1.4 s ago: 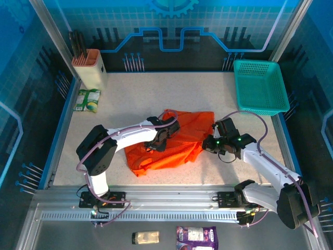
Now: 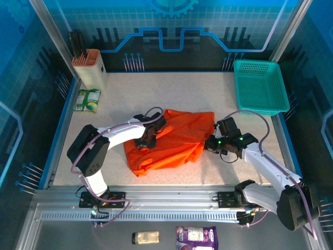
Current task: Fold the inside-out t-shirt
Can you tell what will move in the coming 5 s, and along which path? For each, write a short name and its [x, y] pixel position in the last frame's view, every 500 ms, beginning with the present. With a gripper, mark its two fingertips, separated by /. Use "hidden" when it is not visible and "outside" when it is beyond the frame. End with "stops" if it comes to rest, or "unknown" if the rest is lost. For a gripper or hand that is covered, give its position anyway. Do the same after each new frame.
orange t-shirt: [170, 141] [170, 131] [170, 121] [170, 115] [172, 128] [174, 140] [175, 141] [175, 141] [178, 139] [189, 112] [241, 110]
robot's left gripper: [141, 144]/[148, 145] [137, 142]/[142, 142] [137, 135]/[138, 135] [90, 92]/[90, 92] [86, 68]/[86, 68] [133, 107]/[136, 105] [145, 132]/[150, 130] [148, 134]/[153, 133] [154, 117]/[154, 117] [125, 74]/[125, 73] [133, 90]/[133, 90]
robot's right gripper: [205, 146]/[206, 146] [207, 145]/[208, 146] [210, 137]/[211, 138] [248, 90]/[248, 90] [239, 94]/[240, 94] [222, 128]/[223, 128] [223, 128]/[223, 129] [224, 128]/[224, 128] [225, 125]/[225, 126] [238, 97]/[239, 98] [259, 58]/[259, 58]

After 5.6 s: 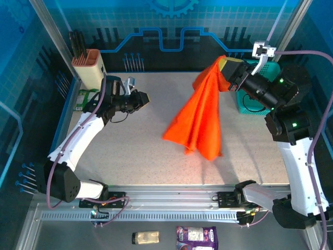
orange t-shirt: [201, 112] [176, 109] [178, 123] [178, 123] [178, 127] [180, 131] [182, 132] stops
robot's left gripper: [149, 101]/[150, 100] [134, 108]/[138, 106] [142, 135]/[149, 132] [147, 134]/[148, 134] [131, 111]/[131, 111] [139, 117]/[145, 116] [140, 137]/[148, 135] [147, 135]/[153, 133] [149, 134]/[153, 133] [149, 132]/[155, 132] [150, 135]/[154, 136]
robot's right gripper: [221, 59]/[221, 59] [218, 102]/[219, 102] [219, 125]/[220, 125] [220, 125]/[220, 125] [224, 118]/[224, 118] [224, 125]/[225, 125] stops

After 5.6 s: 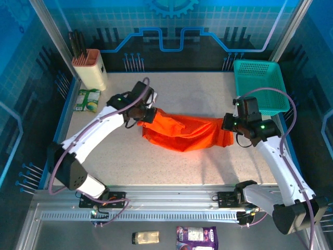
orange t-shirt: [184, 131] [202, 110] [207, 100] [198, 99] [195, 117] [190, 126] [190, 129] stops
robot's left gripper: [150, 115]/[150, 115] [142, 95]/[143, 95] [123, 66]/[123, 66] [115, 74]/[115, 74] [126, 72]/[126, 72] [132, 83]/[139, 81] [143, 114]/[150, 113] [148, 138]/[153, 137] [145, 140]/[151, 139] [144, 139]/[151, 138] [149, 137]/[149, 137]
robot's right gripper: [226, 120]/[226, 121] [267, 76]/[268, 76] [252, 79]/[253, 80] [285, 77]/[285, 77] [255, 54]/[255, 54] [219, 70]/[226, 71] [199, 105]/[205, 106] [174, 141]/[179, 141] [165, 144]/[169, 144] stops

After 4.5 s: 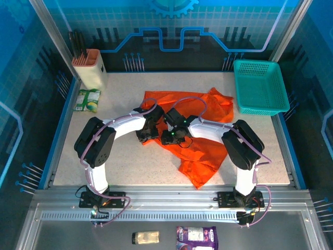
robot's left gripper: [144, 139]/[151, 138] [149, 137]/[149, 137] [148, 131]/[148, 131] [138, 131]/[138, 131] [137, 116]/[137, 116] [139, 102]/[139, 102] [145, 154]/[148, 152] [152, 154]/[157, 152] [158, 154]/[163, 151] [165, 155]/[169, 152] [166, 159]/[171, 157]
robot's right gripper: [164, 143]/[169, 142] [162, 142]/[169, 142] [157, 140]/[165, 138] [172, 134]/[173, 134] [174, 124]/[174, 124] [182, 110]/[182, 110] [192, 141]/[192, 141] [194, 145]/[195, 145] stops

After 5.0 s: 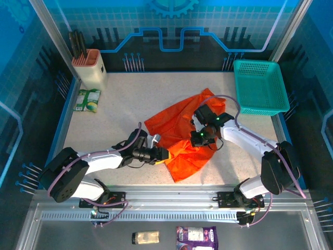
orange t-shirt: [187, 133] [187, 133] [186, 133] [185, 132] [184, 130] [184, 129] [181, 126] [176, 119] [180, 104] [177, 89] [169, 90]
robot's left gripper: [166, 159]/[171, 157] [168, 156]/[168, 156] [152, 136]/[152, 136] [136, 125]/[136, 125] [129, 119]/[129, 119] [126, 118]/[126, 118] [125, 118]/[125, 118] [123, 114]/[123, 114] [101, 84]/[101, 84] [99, 68]/[99, 68] [87, 60]/[87, 60]
robot's right gripper: [193, 145]/[194, 144] [193, 144]/[193, 144] [193, 137]/[198, 136] [203, 158]/[209, 158] [172, 178]/[178, 175] [173, 183]/[179, 177] [180, 185]/[183, 181] [186, 164]/[187, 164] [226, 86]/[226, 86] [259, 48]/[260, 48] [254, 55]/[255, 55]

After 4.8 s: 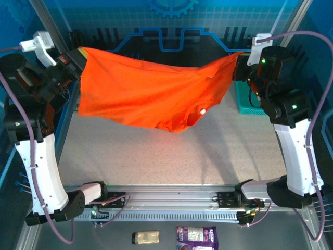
orange t-shirt: [157, 89] [186, 92] [176, 105] [175, 70] [181, 59] [173, 96] [170, 111] [170, 118] stops
robot's left gripper: [85, 51]/[85, 51] [74, 63]/[74, 63] [87, 48]/[88, 48] [103, 29]/[103, 29] [108, 36]/[108, 36] [116, 109]/[116, 109] [115, 141]/[117, 138] [118, 135]/[122, 132] [127, 142]/[131, 140] stops
robot's right gripper: [241, 56]/[242, 56] [290, 62]/[291, 62] [270, 38]/[271, 38] [253, 23]/[253, 23] [246, 40]/[247, 40] [221, 112]/[222, 112] [212, 149]/[216, 151] [204, 149]/[213, 151] [182, 158]/[191, 157] [182, 158]/[192, 157] [181, 153]/[189, 154]

